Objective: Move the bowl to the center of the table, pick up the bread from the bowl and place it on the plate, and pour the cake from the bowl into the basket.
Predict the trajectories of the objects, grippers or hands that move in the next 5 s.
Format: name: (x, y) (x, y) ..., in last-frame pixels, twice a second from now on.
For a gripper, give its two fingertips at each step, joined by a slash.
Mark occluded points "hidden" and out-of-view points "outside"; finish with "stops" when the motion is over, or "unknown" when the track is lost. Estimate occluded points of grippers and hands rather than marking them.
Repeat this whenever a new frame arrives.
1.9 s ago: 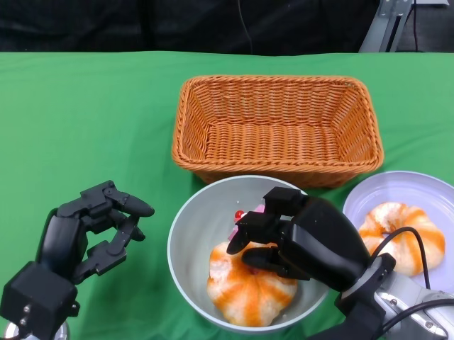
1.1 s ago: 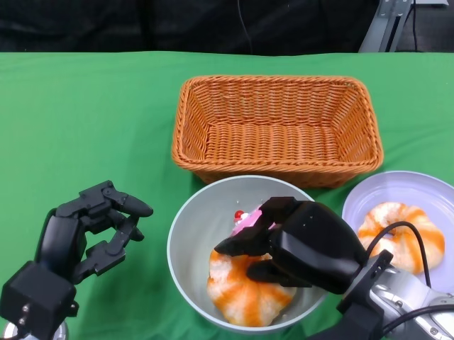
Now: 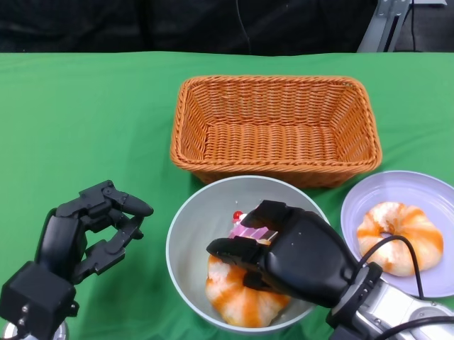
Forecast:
right gripper: (244, 280)/(207, 249) (245, 277)/(211, 247) (241, 276)/(208, 251) (238, 275)/(209, 255) (238, 275)/(209, 255) (238, 273)/(211, 254) (238, 271)/(212, 252) (240, 265)/(216, 248) (241, 252)/(220, 241) (247, 252)/(223, 241) (253, 256)/(223, 241)

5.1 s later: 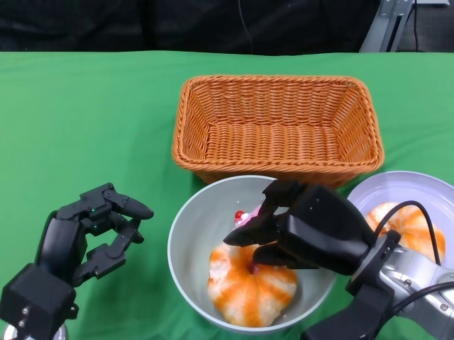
left gripper: (138, 217)/(152, 215) (139, 217)/(152, 214) (140, 217)/(153, 212) (141, 219)/(155, 214) (142, 220)/(157, 217) (142, 221)/(157, 217) (142, 221)/(157, 218) (142, 222)/(157, 218) stops
right gripper: (254, 257)/(223, 241) (299, 290)/(238, 242) (302, 299)/(228, 246) (301, 301)/(230, 256) (301, 302)/(231, 266) (298, 302)/(231, 267) (295, 301)/(231, 268) (296, 301)/(232, 270) (300, 303)/(236, 273) (302, 303)/(240, 271) (293, 307)/(230, 273)

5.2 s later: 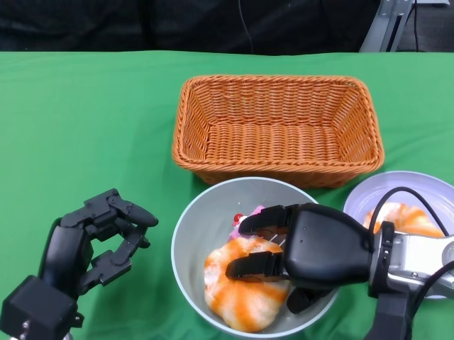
orange-striped ring bread: (248, 284) (244, 284) (237, 286) (235, 284) (232, 270) (233, 244) (248, 206) (295, 185) (355, 172) (407, 189) (436, 208)
pink striped cake: (254, 232) (256, 233) (264, 238) stops
chocolate striped cake: (274, 252) (275, 253) (281, 259) hidden hidden (284, 261) stops
left gripper: (144, 226)/(157, 222) (144, 226)/(159, 223) (143, 228)/(160, 226) (141, 230)/(160, 227) (142, 229)/(160, 226) (142, 229)/(159, 226) (141, 229)/(158, 226) (139, 228)/(156, 224) (136, 225)/(152, 222) (134, 224)/(147, 221) (132, 224)/(145, 220)
right gripper: (290, 309)/(227, 273) (282, 308)/(223, 275) (272, 306)/(222, 280) (270, 307)/(220, 277) (267, 295)/(219, 262) (267, 268)/(222, 238) (281, 233)/(240, 201) (323, 219)/(289, 179) (375, 213)/(350, 166) (419, 230)/(404, 182) (446, 249)/(434, 202)

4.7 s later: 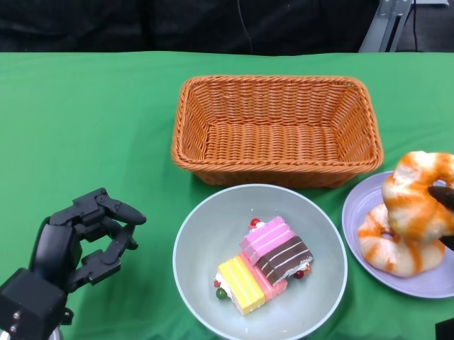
orange-striped ring bread: (431, 197) (437, 211) (438, 216) (434, 218) (424, 221) (420, 223) (419, 224) (429, 226) (418, 212) (420, 214) (422, 214)
pale orange-striped ring bread: (401, 239) (401, 239) (400, 239) (398, 240) (388, 241) (382, 242) stops
purple plate: (413, 234) (413, 234) (412, 234) (410, 235) (403, 238) (399, 239) stops
left gripper: (133, 224)/(145, 220) (132, 225)/(144, 221) (130, 226)/(142, 222) (130, 226)/(142, 222) (131, 226)/(142, 222) (130, 226)/(142, 222) (129, 226)/(141, 223) (127, 227)/(138, 223) stops
right gripper: (440, 239)/(428, 190) (446, 252)/(438, 203) (445, 257)/(444, 208) (441, 258)/(444, 207) (428, 261)/(435, 200) (414, 262)/(426, 193) (406, 263)/(420, 190) (391, 255)/(411, 179) (388, 255)/(413, 172) (390, 256)/(411, 178) (392, 238)/(388, 213)

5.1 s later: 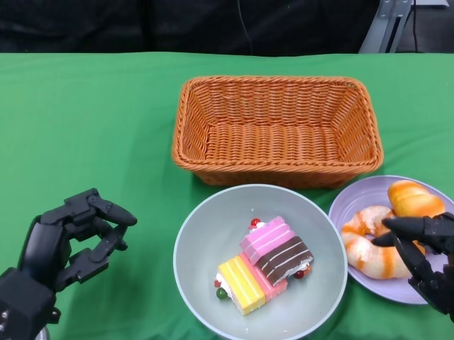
pink striped cake: (267, 239) (267, 239) (267, 239) (267, 239) (267, 239) (267, 240) (268, 241) (269, 242) (269, 242) (268, 236) (268, 230)
chocolate striped cake: (284, 261) (284, 261) (284, 261) (284, 261) (284, 261) (284, 262) (284, 264) (285, 266) (285, 266) (286, 258) (287, 250)
yellow striped cake: (240, 285) (240, 285) (240, 285) (240, 285) (240, 285) (239, 286) (238, 286) (238, 286) (238, 286) (241, 281) (245, 276)
salmon striped cake: (264, 274) (264, 274) (264, 274) (264, 274) (264, 274) (264, 276) (263, 277) (263, 278) (263, 278) (266, 271) (268, 265)
left gripper: (125, 225)/(136, 222) (123, 227)/(137, 225) (148, 264)/(169, 237) (151, 291)/(192, 236) (151, 299)/(198, 268) (153, 299)/(200, 276) (155, 299)/(201, 283) (166, 295)/(211, 283) (170, 299)/(214, 290) (177, 305)/(223, 296) (184, 311)/(232, 303)
right gripper: (393, 234)/(382, 222) (407, 230)/(406, 226) (412, 222)/(411, 219) (406, 219)/(405, 215) (401, 216)/(399, 212) (395, 215)/(392, 210) (389, 214)/(385, 208) (384, 217)/(379, 210) (382, 219)/(377, 212) (380, 219)/(375, 213) (378, 220)/(373, 214)

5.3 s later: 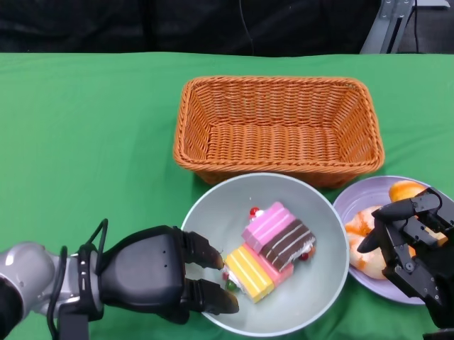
gray bowl: (265, 254) (262, 256) (262, 257) (266, 259) (258, 244) (257, 227) (264, 193) (276, 171) (299, 153) (322, 135) (342, 118)
pink striped cake: (267, 226) (266, 223) (268, 225) (275, 229) (267, 216) (267, 199) (273, 171) (281, 151) (301, 138) (322, 126) (340, 111)
chocolate striped cake: (288, 245) (287, 243) (289, 245) (292, 252) (285, 238) (288, 221) (296, 188) (306, 165) (328, 148) (350, 132) (369, 115)
yellow striped cake: (248, 273) (248, 272) (248, 273) (247, 275) (240, 263) (242, 249) (251, 224) (263, 203) (287, 185) (311, 166) hidden
salmon striped cake: (270, 261) (270, 259) (270, 260) (271, 264) (265, 252) (267, 237) (278, 211) (288, 189) (309, 173) (329, 156) hidden
left gripper: (189, 314)/(238, 307) (198, 319)/(231, 318) (201, 316)/(227, 319) (201, 312)/(225, 311) (194, 299)/(219, 293) (194, 286)/(216, 282) (202, 260)/(218, 254) (218, 239)/(234, 225) (246, 218)/(260, 194) (274, 197)/(286, 163) (300, 180)/(309, 139)
right gripper: (377, 220)/(372, 214) (378, 221)/(372, 215) (377, 222)/(371, 216) (377, 224)/(370, 218) (379, 226)/(373, 220) (380, 227)/(373, 220) (379, 229)/(372, 222) (374, 229)/(367, 223) (367, 236)/(359, 229) (359, 243)/(352, 236) (353, 249)/(346, 242)

